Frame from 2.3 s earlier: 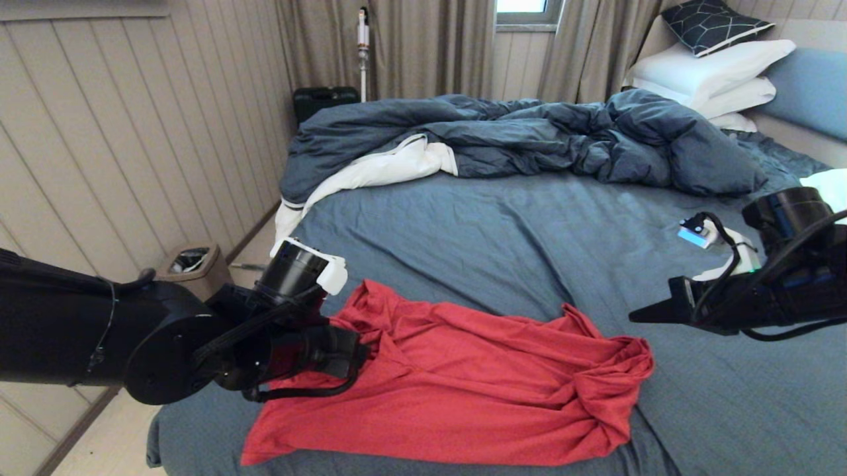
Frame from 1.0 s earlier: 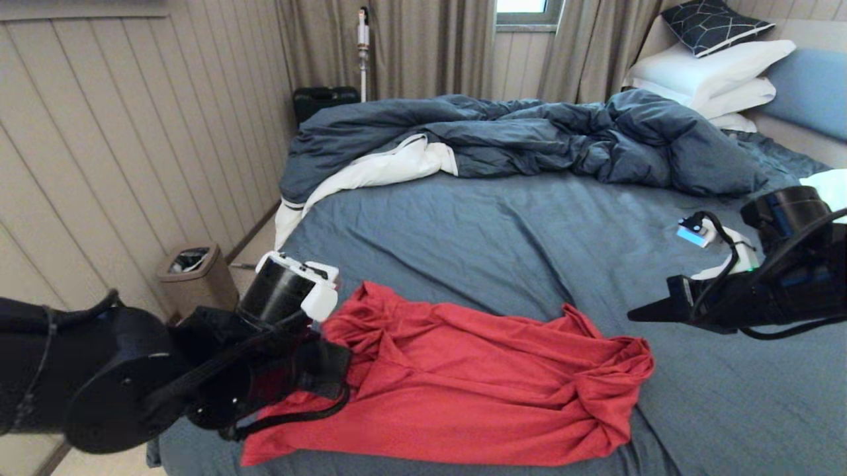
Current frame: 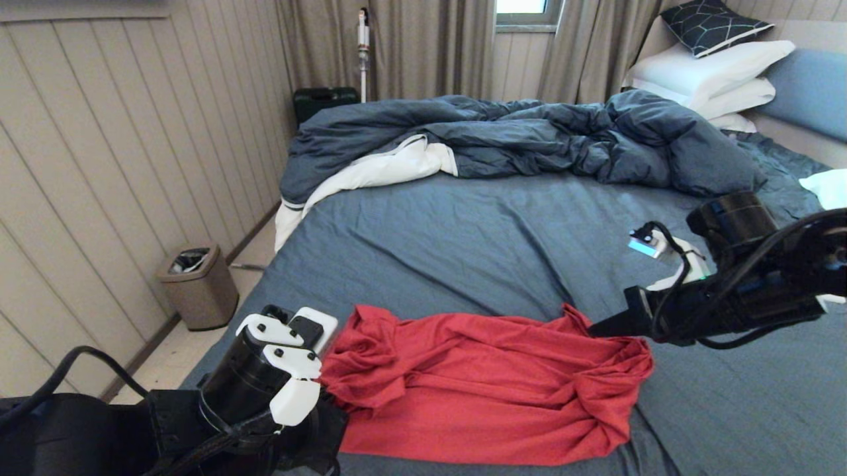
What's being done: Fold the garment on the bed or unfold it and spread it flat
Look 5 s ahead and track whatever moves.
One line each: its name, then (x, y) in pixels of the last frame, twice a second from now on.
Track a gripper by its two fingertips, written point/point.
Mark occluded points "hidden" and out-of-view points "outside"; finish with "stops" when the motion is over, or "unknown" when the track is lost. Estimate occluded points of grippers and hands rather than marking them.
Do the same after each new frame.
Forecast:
robot's left gripper: (320, 402)/(322, 403) (316, 374)/(317, 375) (306, 333)/(308, 333) (306, 312)/(308, 312) (308, 291)/(309, 291) (304, 293)/(313, 294) (280, 288)/(321, 293) (269, 288)/(323, 296) (266, 309)/(328, 315) (315, 320)/(345, 325) (346, 325)/(356, 327)
robot's right gripper: (591, 336)/(593, 336) (495, 329)/(496, 329) (458, 363)/(460, 362) (448, 354)/(449, 353) (454, 347)/(455, 347) (461, 335)/(463, 335) (463, 332)/(465, 331) (464, 331)/(466, 331) (466, 328)/(467, 328) (479, 329)/(480, 329) (497, 335)/(499, 335)

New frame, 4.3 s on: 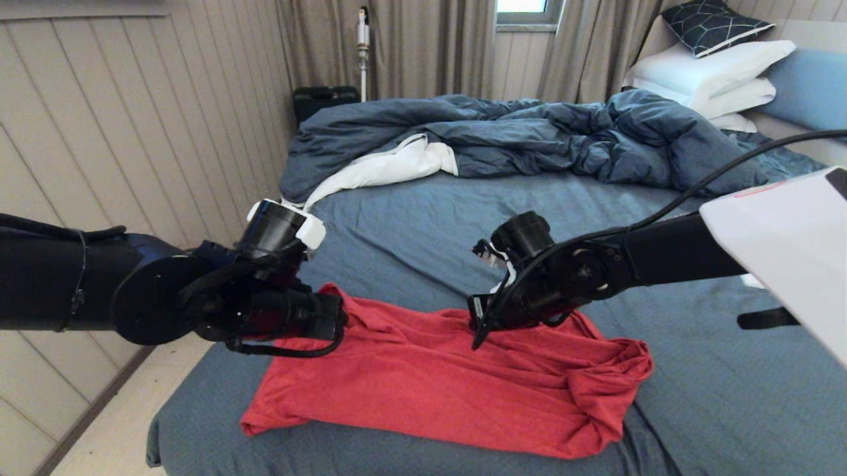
red garment: (446, 373) (446, 373) (446, 374) (446, 374) (446, 374) (446, 374) (445, 377) (444, 381) (441, 387) stops
robot's left gripper: (297, 322)/(340, 327) (347, 320)/(348, 320) (339, 332)/(375, 336) (342, 329)/(393, 335) (362, 333)/(372, 334) (361, 334)/(362, 334) (340, 399)/(342, 400) outside outside outside (317, 383)/(358, 393)
robot's right gripper: (475, 329)/(477, 329) (488, 332)/(490, 332) (505, 334)/(507, 333) (505, 335)/(507, 335) (505, 337)/(507, 336) (509, 340)/(510, 339) (511, 339)/(513, 339) (525, 348)/(526, 348) (525, 348)/(527, 348) (530, 347)/(531, 347) (547, 348)/(549, 348)

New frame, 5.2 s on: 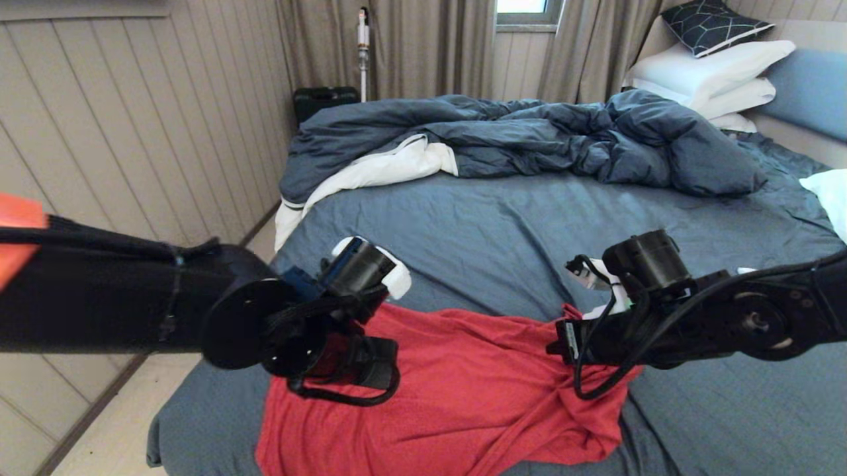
red garment: (439, 390) (439, 390) (441, 392) (453, 398) (463, 402) stops
robot's left gripper: (357, 371)/(363, 372) (366, 359)/(367, 359) (351, 346)/(353, 346) (347, 341)/(348, 341) (347, 338)/(348, 338) (338, 323)/(340, 323) (325, 308)/(326, 308) (321, 304)/(323, 304) (279, 302)/(281, 302) (277, 316)/(279, 316) (269, 321)/(305, 320)
robot's right gripper: (552, 354)/(554, 354) (547, 374)/(548, 374) (568, 418)/(570, 418) outside outside (697, 436)/(700, 436) (683, 353)/(685, 353) (652, 366)/(655, 366) (617, 311)/(618, 311) (592, 304)/(594, 304) (589, 312)/(590, 313)

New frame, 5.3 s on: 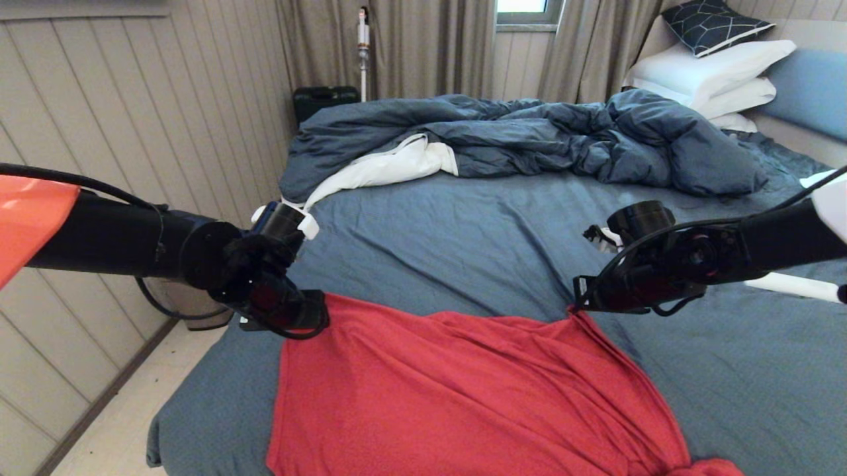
red garment: (466, 403) (466, 403) (466, 403) (466, 403) (466, 403) (467, 401) (472, 397) (478, 393) (491, 390) (503, 389) (506, 391)
robot's left gripper: (274, 330)/(321, 330) (277, 326)/(332, 326) (272, 325)/(332, 325) (273, 326)/(333, 326) (285, 327)/(326, 327) (304, 314)/(306, 314) (308, 285)/(309, 285) (300, 269)/(301, 269) (300, 272)/(302, 272) (302, 277)/(303, 277) (321, 306)/(322, 306)
robot's right gripper: (581, 309)/(583, 309) (580, 301)/(585, 302) (568, 312)/(605, 313) (553, 315)/(601, 315) (557, 324)/(588, 324) (573, 314)/(577, 314) (578, 293)/(581, 293) (584, 274)/(587, 274) (605, 257)/(608, 258) (627, 264)/(630, 265) (631, 273)/(634, 273)

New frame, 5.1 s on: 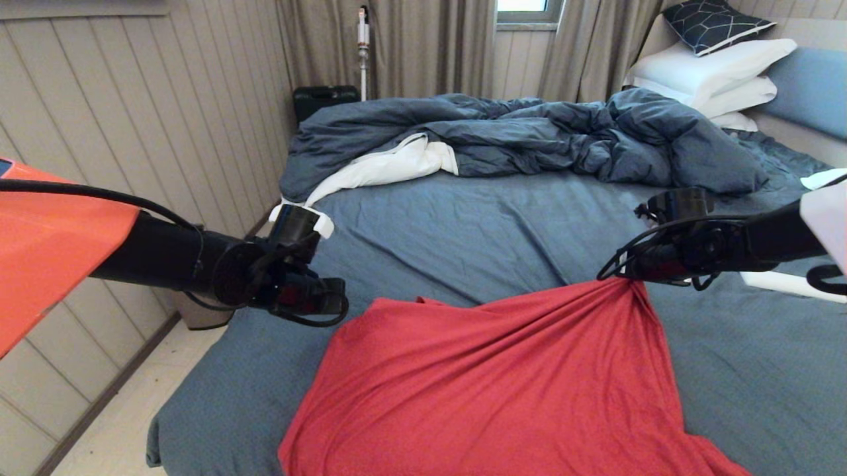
red garment: (507, 391) (507, 393) (507, 393) (506, 392) (504, 391) (497, 386) (488, 376) (482, 365) (479, 358) (478, 359) (477, 368)
robot's left gripper: (324, 310)/(325, 310) (323, 321)/(354, 322) (342, 324)/(388, 328) (338, 331)/(388, 339) (360, 328)/(368, 329) (346, 308)/(347, 308) (329, 275)/(331, 275) (306, 252)/(308, 252) (293, 244)/(294, 244) (291, 249)/(292, 249) (281, 252)/(306, 250)
robot's right gripper: (630, 274)/(633, 275) (631, 280)/(634, 280) (628, 282)/(631, 282) (623, 283)/(626, 283) (622, 280)/(625, 281) (623, 279)/(626, 279) (616, 263)/(620, 263) (612, 241)/(615, 242) (610, 228)/(614, 228) (609, 226)/(613, 227) (598, 227)/(619, 227)

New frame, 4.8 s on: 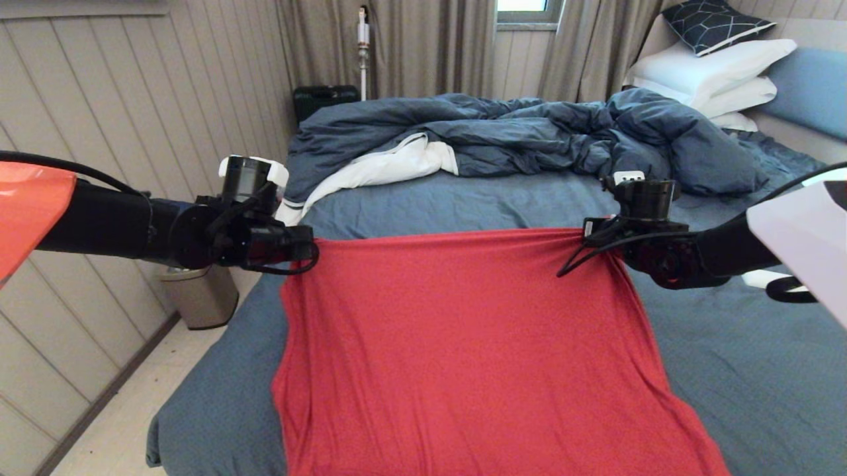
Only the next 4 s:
red garment: (478, 361) (477, 378) stops
robot's left gripper: (286, 254)/(296, 253) (278, 251)/(316, 249) (252, 247)/(295, 245) (227, 275)/(228, 275) (119, 350)/(121, 350) outside outside outside outside
robot's right gripper: (607, 227)/(612, 227) (587, 229)/(623, 229) (591, 229)/(639, 230) (631, 260)/(633, 260) (694, 317)/(696, 318) outside outside outside outside

